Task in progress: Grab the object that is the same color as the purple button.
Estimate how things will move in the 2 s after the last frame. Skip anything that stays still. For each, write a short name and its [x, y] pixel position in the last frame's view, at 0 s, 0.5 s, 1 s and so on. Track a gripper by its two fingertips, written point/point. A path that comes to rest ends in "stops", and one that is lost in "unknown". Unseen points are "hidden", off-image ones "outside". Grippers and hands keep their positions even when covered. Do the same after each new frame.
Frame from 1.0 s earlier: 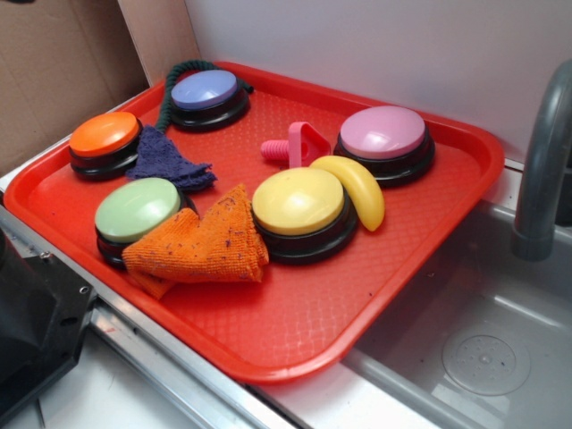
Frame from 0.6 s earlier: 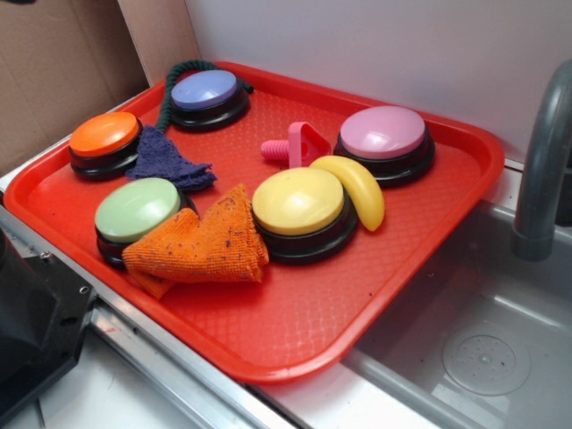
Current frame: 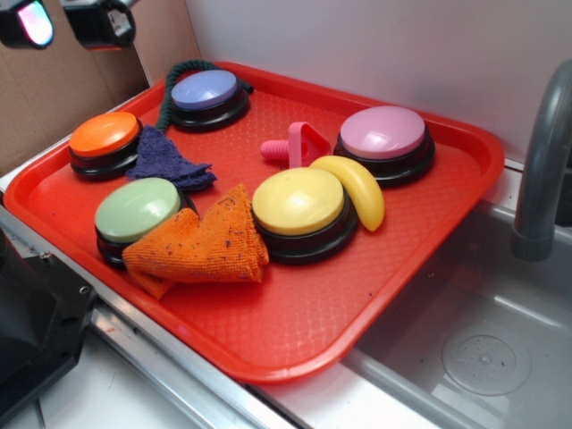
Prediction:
robot's right gripper: [46, 49]/[111, 47] [96, 118]/[164, 108] [126, 168]/[189, 154] [135, 179]/[192, 160] [145, 178]/[182, 164]

